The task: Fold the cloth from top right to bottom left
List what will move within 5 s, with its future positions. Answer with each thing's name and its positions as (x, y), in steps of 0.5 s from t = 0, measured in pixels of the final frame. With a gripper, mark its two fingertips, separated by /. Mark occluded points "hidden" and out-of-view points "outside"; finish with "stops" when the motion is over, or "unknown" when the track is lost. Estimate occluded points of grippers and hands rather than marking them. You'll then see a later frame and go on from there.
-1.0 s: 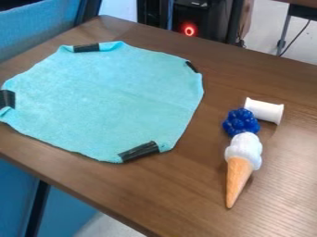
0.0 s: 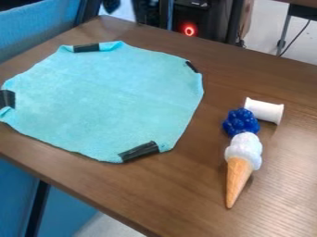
turquoise cloth with black tape: (104, 98) (104, 98) (104, 98) (104, 98) (103, 98) (102, 97) (102, 97) (101, 97) (86, 99) (66, 98) (50, 100)
black robot gripper: (109, 13)/(146, 24) (161, 32)/(197, 45) (177, 49)/(211, 63) (174, 59)/(206, 72) (169, 66)/(200, 78) (166, 72)/(191, 80) (167, 67)/(180, 69) (156, 48)/(164, 49) (104, 44)/(111, 45) (44, 51)/(51, 53) (1, 63)/(6, 65)

